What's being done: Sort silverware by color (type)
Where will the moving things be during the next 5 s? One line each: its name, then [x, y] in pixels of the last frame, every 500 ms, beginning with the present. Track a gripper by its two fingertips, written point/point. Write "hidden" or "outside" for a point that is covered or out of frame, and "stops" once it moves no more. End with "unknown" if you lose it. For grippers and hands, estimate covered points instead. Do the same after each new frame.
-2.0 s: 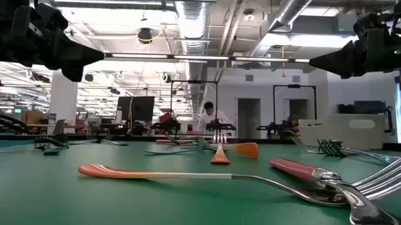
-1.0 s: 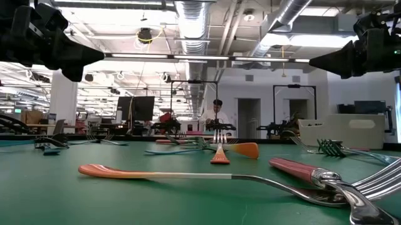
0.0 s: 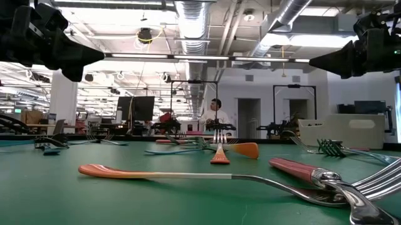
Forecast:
pink-handled fork: [332, 148] [332, 148] [332, 148] [332, 148] [332, 148] [332, 148] [330, 148] [330, 148] [338, 148] [330, 130] [307, 109]
orange and white handled fork: [335, 152] [335, 152] [335, 152] [335, 152] [335, 152] [335, 152] [335, 152] [335, 152] [333, 151] [335, 140] [318, 150]
blue-handled fork: [356, 152] [356, 152] [356, 152] [356, 152] [356, 152] [356, 152] [353, 152] [353, 152] [354, 152] [367, 149] [350, 150]
robot's left gripper: [102, 57]/[102, 57] [106, 55]/[106, 55] [117, 61]/[118, 60] [130, 64]/[131, 63] [141, 62]/[142, 62] [144, 74]/[144, 73] [142, 77]/[143, 77] [141, 77]/[143, 78] [140, 78]/[142, 79] [140, 79]/[141, 80] [139, 81]/[141, 82]
robot's right gripper: [310, 63]/[309, 64] [308, 60]/[309, 62] [302, 83]/[303, 86] [313, 94]/[316, 97] [342, 124]/[338, 125] [364, 153]/[352, 149] [348, 140]/[335, 135] [349, 153]/[336, 147] [349, 156]/[342, 153] [331, 137]/[328, 138] [297, 107]/[296, 107]

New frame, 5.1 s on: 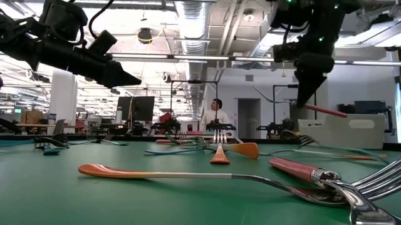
pink-handled fork: [302, 104] [316, 103] hidden hidden hidden hidden hidden hidden hidden hidden hidden
orange and white handled fork: [313, 153] [307, 153] [307, 153] [307, 153] [307, 153] [307, 153] [307, 153] [307, 153] [307, 153] [307, 153] [273, 119]
robot's left gripper: [139, 82]/[141, 83] [138, 84]/[140, 85] [137, 87]/[139, 88] [135, 91]/[137, 93] [137, 96]/[138, 96] [137, 97]/[137, 96] [138, 88]/[137, 87] [141, 82]/[140, 81] [139, 86]/[139, 85] [139, 87]/[139, 86] [137, 92]/[137, 91]
robot's right gripper: [299, 107]/[299, 107] [308, 103]/[310, 102] [322, 98]/[326, 97] [316, 107]/[327, 104] [264, 87]/[271, 91] [267, 124]/[272, 128] [289, 128]/[292, 131] [288, 118]/[292, 122] [283, 122]/[287, 126] [297, 162]/[299, 160] [284, 140]/[285, 140]

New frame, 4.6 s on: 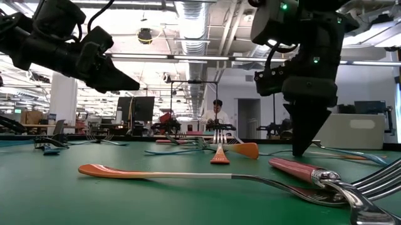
orange and white handled fork: [307, 153] [265, 110] [220, 73] [174, 58] [167, 56] [166, 51] [166, 51] [159, 56] hidden hidden hidden
robot's left gripper: [139, 87]/[139, 86] [138, 90]/[137, 89] [143, 73]/[142, 70] [144, 40]/[141, 37] [146, 29]/[135, 19] [161, 16]/[146, 6] [147, 2]/[147, 2] [150, 20]/[150, 20] [113, 27]/[113, 27] [30, 34]/[30, 34] outside
robot's right gripper: [296, 162]/[298, 160] [275, 126]/[275, 126] [207, 60]/[208, 60] [171, 56]/[172, 56] [160, 36]/[160, 36] [159, 28]/[159, 29] [160, 21]/[159, 23] [164, 24]/[166, 30] [186, 65]/[190, 68] [191, 77]/[195, 79] [191, 76]/[195, 78]

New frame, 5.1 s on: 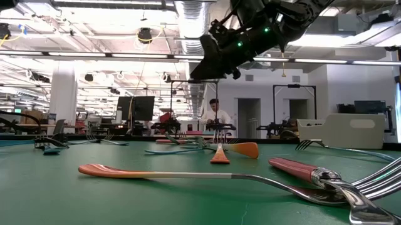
blue-handled fork: [346, 150] [346, 150] [346, 150] [346, 150] [346, 150] [346, 150] [346, 150] [345, 150] [316, 124] [290, 92] [274, 76]
robot's left gripper: outside outside [48, 50]/[43, 39] [110, 62]/[106, 62] [144, 62]/[140, 61] [158, 76]/[155, 74] [147, 90]/[143, 87] [146, 96]/[145, 95] [142, 101]/[142, 100] [153, 81]/[154, 81] [167, 66]/[171, 65]
robot's right gripper: [191, 75]/[195, 77] [195, 70]/[203, 75] [234, 80]/[242, 85] [296, 104]/[309, 106] [319, 127]/[334, 128] [318, 138]/[334, 139] [321, 156]/[336, 156] [323, 155]/[330, 155] [298, 135]/[300, 135] [271, 88]/[272, 88] [262, 70]/[263, 70]

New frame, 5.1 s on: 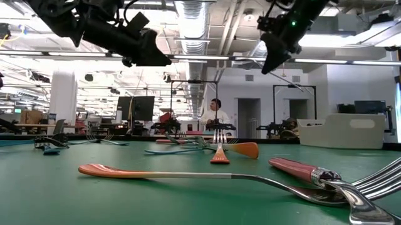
blue-handled fork: [271, 73] [259, 86] [299, 72] [339, 58] [371, 46] hidden hidden hidden hidden hidden hidden
robot's left gripper: [166, 65]/[171, 64] [164, 72]/[168, 71] [160, 83]/[164, 82] [168, 78]/[169, 76] [164, 74]/[164, 72] [163, 75]/[164, 73] [162, 77]/[163, 76] [163, 75]/[164, 74] [163, 74]/[164, 74] [162, 76]/[163, 74] [144, 99]/[145, 99]
robot's right gripper: [262, 72]/[263, 72] [252, 84]/[253, 85] [258, 84]/[259, 84] [309, 75]/[310, 76] [397, 47]/[398, 50] outside outside outside outside [283, 80]/[292, 83] [230, 109]/[238, 111]

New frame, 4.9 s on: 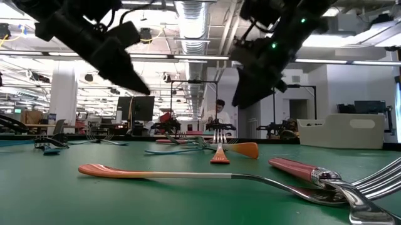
pink-handled fork: [183, 141] [183, 141] [183, 141] [183, 141] [183, 141] [183, 141] [183, 141] [184, 141] [183, 140] [195, 126] [198, 101]
blue-handled fork: [193, 143] [193, 143] [193, 143] [193, 143] [193, 143] [193, 143] [193, 143] [204, 144] [213, 144] [219, 126] [230, 139]
robot's left gripper: [150, 93]/[150, 92] [154, 92]/[156, 92] [152, 96]/[155, 94] [143, 99]/[147, 98] [160, 97]/[163, 97] [172, 125]/[172, 125] [163, 141]/[164, 142] [163, 149]/[163, 149] [161, 146]/[161, 146] [176, 135]/[176, 135] [172, 132]/[173, 132]
robot's right gripper: [233, 104]/[241, 107] [226, 110]/[230, 114] [217, 131]/[219, 137] [206, 109]/[211, 111] [204, 120]/[207, 121] [222, 101]/[224, 102] [235, 104]/[237, 106] [235, 107]/[237, 109] [234, 117]/[237, 121] [215, 102]/[219, 108] [213, 91]/[218, 95]

